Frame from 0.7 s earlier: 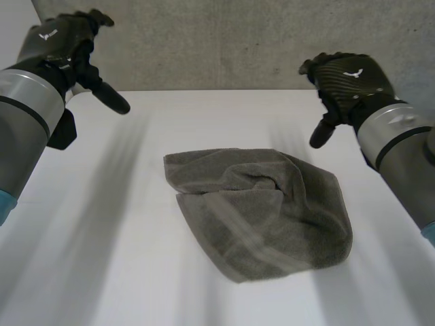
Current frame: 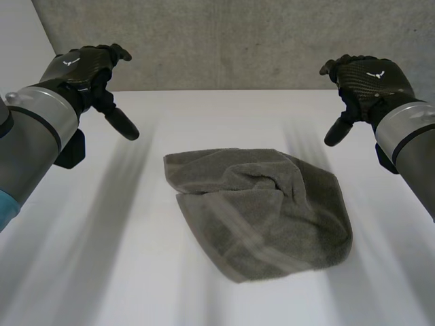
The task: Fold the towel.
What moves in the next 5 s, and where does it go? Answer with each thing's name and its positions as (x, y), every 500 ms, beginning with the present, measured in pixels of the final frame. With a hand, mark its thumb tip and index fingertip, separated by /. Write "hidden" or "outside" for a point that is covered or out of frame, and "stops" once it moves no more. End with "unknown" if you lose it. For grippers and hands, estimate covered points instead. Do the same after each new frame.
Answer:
grey towel: (262, 207) (265, 206) (269, 206) (277, 208) (284, 209) (289, 207) (290, 199) (274, 150) (247, 73) (220, 132) (229, 174)
left robot hand: (135, 137)/(129, 58) (146, 163)/(151, 94) (158, 184)/(171, 122) (171, 197)/(187, 137) (184, 210)/(204, 152) (196, 218)/(216, 164) (206, 218)/(219, 170) outside outside (148, 157)/(157, 112) (147, 211)/(159, 171)
right robot hand: (328, 142)/(322, 72) (289, 189)/(272, 140) (272, 217)/(249, 183) (288, 218)/(266, 188) (304, 219)/(283, 193) (315, 207)/(297, 184) (317, 176)/(307, 155) outside outside (321, 143)/(302, 115) (317, 217)/(297, 177)

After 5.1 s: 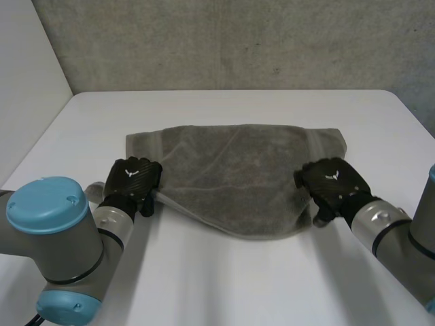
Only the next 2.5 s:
left robot hand: (148, 214)/(160, 173) (145, 217)/(158, 176) (145, 218)/(158, 177) (145, 219)/(158, 178) (146, 222)/(160, 181) (147, 224)/(160, 184)
right robot hand: (318, 223)/(298, 181) (322, 247)/(302, 206) (310, 225)/(294, 189) (306, 218)/(292, 192) (310, 202)/(299, 182) (323, 205)/(313, 181)

